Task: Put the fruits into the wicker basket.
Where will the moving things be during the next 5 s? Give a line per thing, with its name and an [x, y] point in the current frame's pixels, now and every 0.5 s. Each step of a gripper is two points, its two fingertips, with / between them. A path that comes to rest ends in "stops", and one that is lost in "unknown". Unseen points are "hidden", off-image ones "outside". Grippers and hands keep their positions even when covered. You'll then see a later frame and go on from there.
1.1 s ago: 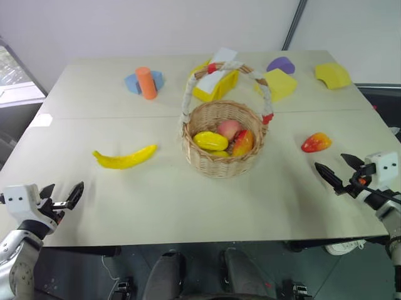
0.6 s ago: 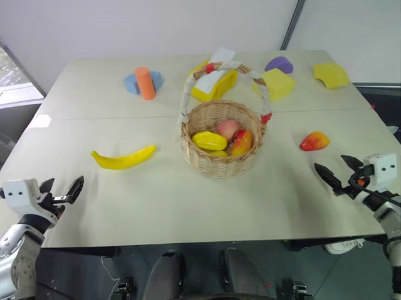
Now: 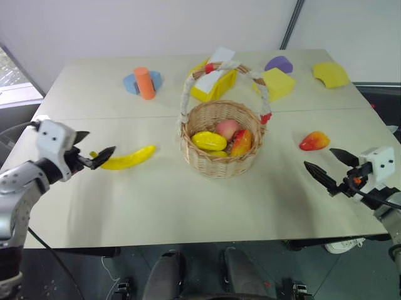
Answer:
yellow banana: [125, 160] [126, 161] [125, 156] [141, 130] [227, 127] [227, 141] stops
red-orange pear-shaped fruit: [316, 142] [316, 142] [316, 142] [316, 142] [316, 142] [316, 142] [315, 138] [315, 133] [318, 132] stops
left gripper: [90, 132]/[116, 147] [117, 145]/[133, 160] [128, 151]/[137, 162] [143, 125]/[152, 135] [225, 114]/[233, 131] [227, 106]/[240, 133] [224, 129]/[237, 156] [228, 136]/[240, 164] [219, 135]/[232, 161] [221, 135]/[234, 161] [223, 135]/[236, 161]
right gripper: [304, 161]/[330, 149] [264, 183]/[281, 158] [235, 195]/[246, 163] [240, 190]/[252, 158] [254, 170]/[270, 142] [278, 148]/[300, 133] [306, 139]/[325, 136] [307, 141]/[324, 135] [311, 139]/[329, 136] [312, 133]/[329, 130] [310, 129]/[328, 125]

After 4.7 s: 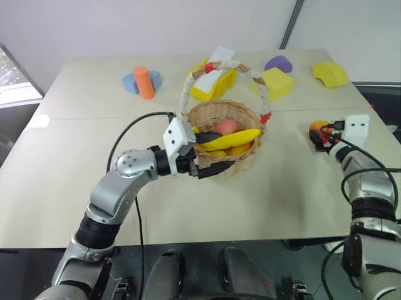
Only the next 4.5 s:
yellow banana: [227, 141] [227, 141] [227, 141] [227, 141] [225, 141] [224, 141] [237, 124] [292, 107] [320, 108] [319, 108]
red-orange pear-shaped fruit: [320, 132] [321, 131] [317, 133] [260, 129] [215, 124] [206, 126] [232, 116] [298, 105] [326, 106] [326, 106]
wicker basket: [224, 129] [224, 129] [224, 129] [224, 129] [224, 129] [224, 129] [247, 118] [309, 107] [334, 108] [334, 109]
pink peach: [229, 130] [229, 130] [229, 130] hidden hidden [230, 130] [253, 121] [316, 115] [342, 117] [341, 116]
yellow starfruit: [210, 141] [210, 141] [210, 141] [210, 141] [210, 141] [210, 141] [229, 126] [288, 110] [314, 109] [313, 109]
red-orange mango: [242, 144] [242, 144] [242, 144] [242, 144] [242, 144] [242, 144] [259, 136] [317, 128] [343, 129] [342, 129]
left gripper: [222, 135]/[236, 161] [223, 135]/[236, 161] [204, 132]/[217, 157] [182, 132]/[196, 154] [181, 134]/[195, 156] [188, 136]/[202, 159] [193, 137]/[207, 159] [197, 136]/[211, 159] [173, 139]/[188, 156] [144, 141]/[162, 153]
right gripper: [310, 130]/[328, 126] [310, 129]/[327, 125] [303, 133]/[324, 126] [245, 133]/[267, 120] [229, 137]/[250, 119] [250, 133]/[269, 119] [279, 110]/[290, 108] [339, 105]/[349, 105] [363, 120]/[384, 119] [336, 140]/[363, 132]

